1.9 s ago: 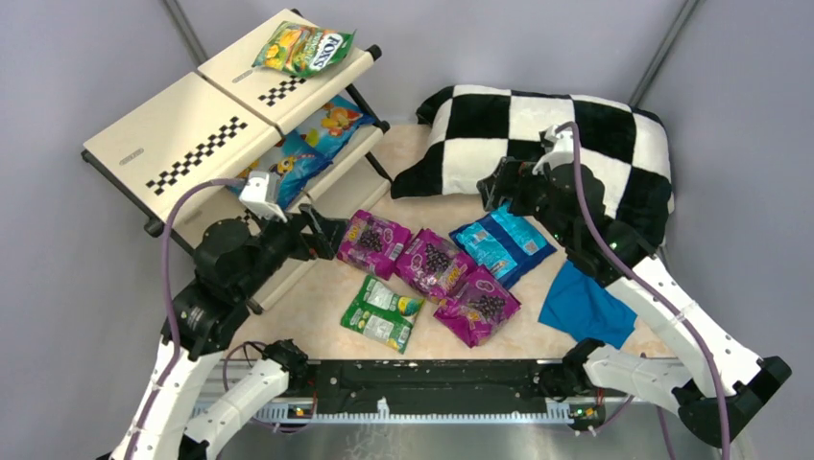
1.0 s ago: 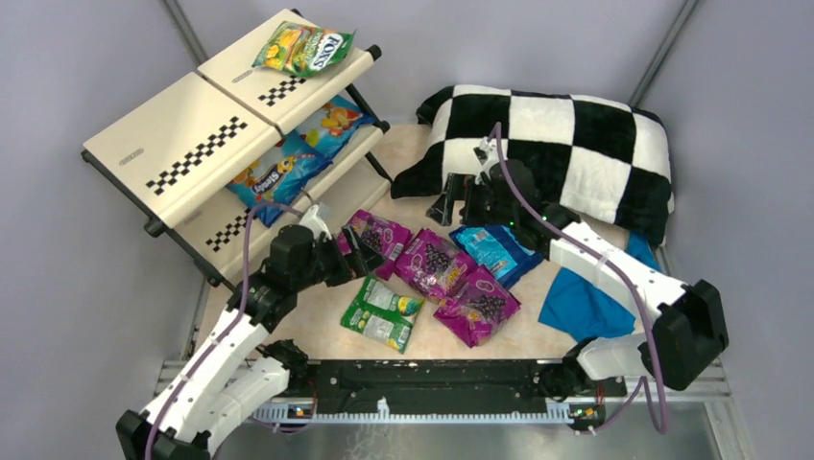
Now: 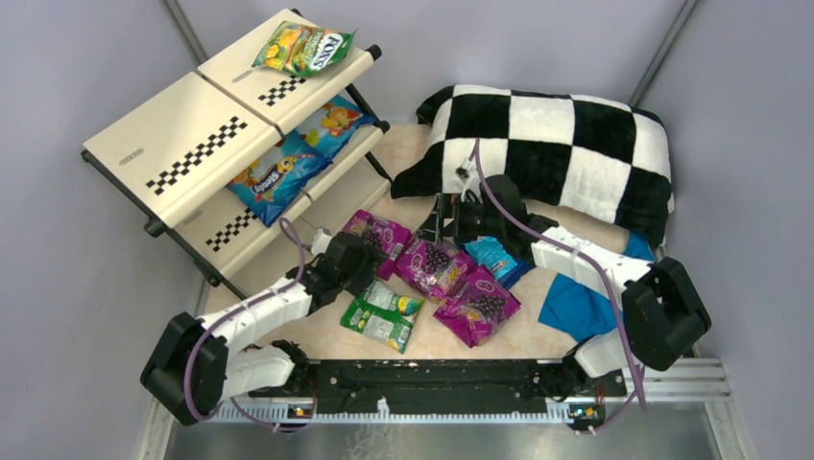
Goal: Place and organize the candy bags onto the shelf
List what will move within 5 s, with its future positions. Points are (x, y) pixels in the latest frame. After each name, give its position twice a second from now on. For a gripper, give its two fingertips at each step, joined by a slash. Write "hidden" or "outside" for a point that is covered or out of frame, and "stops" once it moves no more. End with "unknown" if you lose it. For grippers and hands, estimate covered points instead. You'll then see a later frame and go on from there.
purple grape candy bag: (373, 243) (371, 243) (369, 249) (377, 254) (385, 257) (388, 259) (388, 257) (378, 250) (369, 213) (355, 193) (348, 187)
robot's left gripper: (371, 279)/(386, 256) (378, 269)/(380, 264) (379, 267)/(379, 267) (384, 264)/(384, 264) (389, 263)/(389, 263) (395, 269)/(394, 269) (392, 278)/(395, 259) (352, 169)/(382, 177) (349, 106)/(388, 137) (339, 122)/(380, 151) (341, 141)/(381, 170)
robot's right gripper: (416, 234)/(440, 232) (420, 238)/(445, 237) (401, 229)/(423, 235) (390, 241)/(412, 255) (390, 248)/(410, 264) (387, 254)/(401, 266) (387, 252)/(396, 260) (384, 244)/(390, 250) (377, 207)/(381, 214) (354, 185)/(358, 191) (341, 176)/(346, 182)

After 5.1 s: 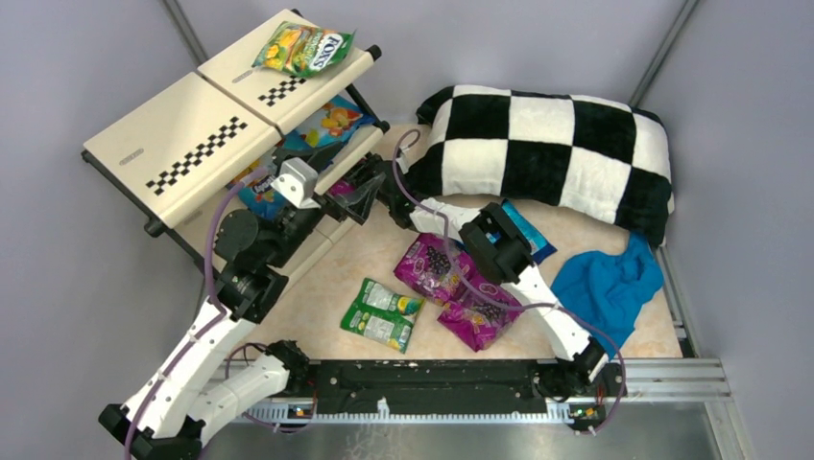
purple grape candy bag: (481, 310) (481, 310) (481, 310) (481, 310) (481, 310) (481, 310) (481, 310) (481, 310) (476, 309) (480, 300) (482, 280)
robot's left gripper: (343, 143)/(382, 172) (347, 143)/(387, 171) (350, 143)/(389, 171) (352, 143)/(390, 171) (351, 143)/(390, 170) (347, 145)/(387, 170) (369, 152)/(406, 174) (387, 164)/(421, 184) stops
robot's right gripper: (338, 172)/(343, 180) (349, 182)/(362, 198) (354, 193)/(362, 201) (349, 190)/(352, 194) (355, 195)/(366, 203) (410, 206)/(437, 203) (481, 276)/(513, 280) (497, 304)/(521, 318) (497, 294)/(510, 302) (502, 276)/(502, 276) (499, 253)/(499, 253)

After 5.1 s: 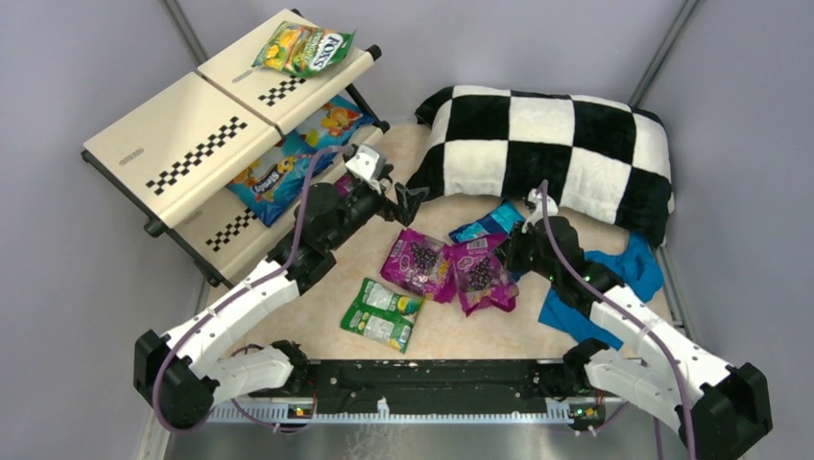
purple grape candy bag: (482, 274) (474, 262) (467, 249) (433, 248) (426, 250) (425, 250) (424, 250) (422, 250) stops
robot's left gripper: (394, 167)/(427, 188) (407, 166)/(441, 183) (399, 239)/(425, 240) (386, 245)/(413, 243) (381, 265)/(405, 262) (377, 267)/(400, 265) (372, 257)/(403, 255) (384, 246)/(410, 245) (385, 256)/(405, 253) (387, 265)/(405, 261) (392, 268)/(408, 263)
robot's right gripper: (495, 249)/(495, 249) (484, 244)/(484, 244) (471, 227)/(471, 227) (426, 225)/(426, 225) (416, 223)/(417, 223) (433, 214)/(462, 211) (454, 246)/(475, 257) (441, 253)/(458, 264) (437, 257)/(454, 269) (424, 254)/(441, 265) (423, 255)/(440, 265)

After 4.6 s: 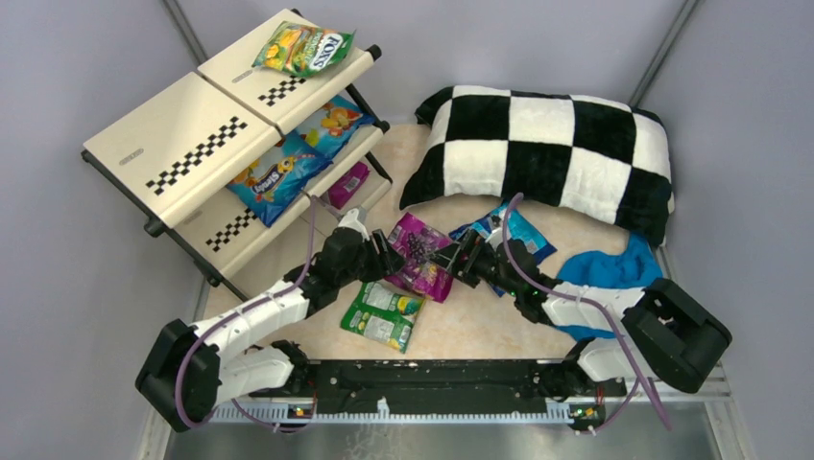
purple grape candy bag: (417, 252) (416, 252) (412, 252) (390, 245) (339, 246) (307, 241) (304, 227) (307, 217) (311, 214) (315, 214) (318, 215)
robot's left gripper: (389, 267)/(406, 262) (392, 269)/(408, 263) (377, 256)/(404, 253) (368, 122)/(405, 143) (361, 129)/(402, 153) (308, 127)/(357, 148) (297, 124)/(346, 143) (299, 125)/(348, 143) (306, 126)/(353, 145) stops
robot's right gripper: (426, 255)/(442, 266) (422, 255)/(437, 263) (424, 256)/(429, 259) (411, 250)/(415, 253) (336, 244)/(340, 247) (301, 239)/(304, 242) (287, 219)/(291, 222) (302, 210)/(304, 213) (304, 205)/(315, 215) (317, 209)/(318, 210) (326, 214)/(326, 215)

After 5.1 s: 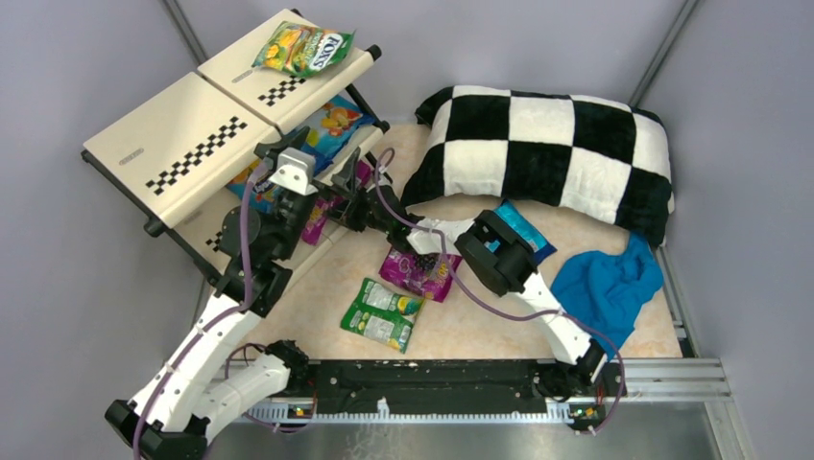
robot's left gripper: (311, 128)/(358, 147) (322, 130)/(368, 150) (372, 179)/(401, 187) (426, 285)/(455, 291) (413, 293)/(447, 301) (399, 272)/(433, 275) (417, 290)/(449, 299) (429, 296)/(463, 310) (429, 292)/(459, 305) (436, 280)/(458, 290) (441, 279)/(455, 287)
robot's right gripper: (326, 213)/(328, 215) (341, 208)/(354, 213) (426, 246)/(450, 237) (454, 266)/(473, 270) (452, 275)/(460, 280) (450, 273)/(450, 274) (448, 280)/(454, 285) (450, 270)/(455, 274) (452, 271)/(452, 271) stops

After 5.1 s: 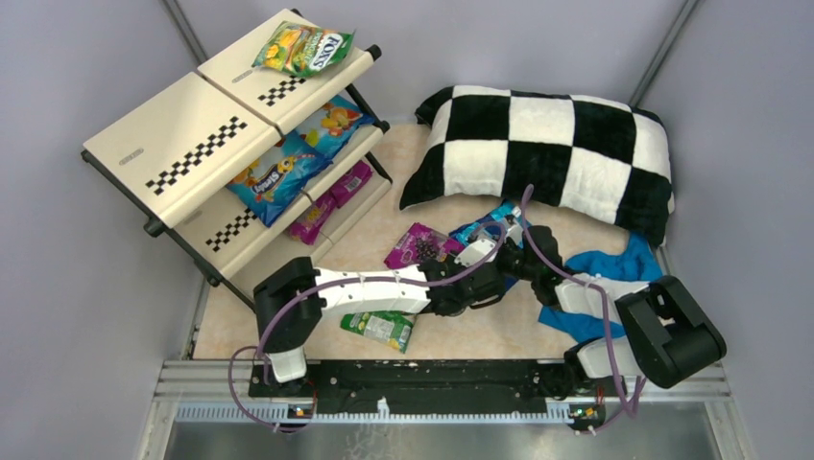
purple grape candy bag: (424, 257) (426, 258) (428, 260) (430, 263) (431, 263) (430, 262) (419, 253) (363, 254) hidden (287, 263) (276, 256)
robot's left gripper: (441, 280)/(453, 287) (442, 282)/(442, 282) (450, 284)/(450, 284) (455, 286)/(455, 286) (456, 289)/(457, 289) (451, 249)/(485, 274) (439, 139)/(479, 164) (417, 156)/(455, 184) (378, 142)/(422, 170) (348, 129)/(395, 154) (301, 118)/(354, 140)
robot's right gripper: (457, 269)/(457, 269) (454, 261)/(466, 269) (446, 251)/(461, 268) (442, 261)/(456, 277) (443, 264)/(454, 276) (444, 261)/(450, 268) (431, 249)/(435, 255) (354, 243)/(358, 247) (308, 254)/(312, 258) (285, 255)/(289, 257) (265, 251)/(269, 253)

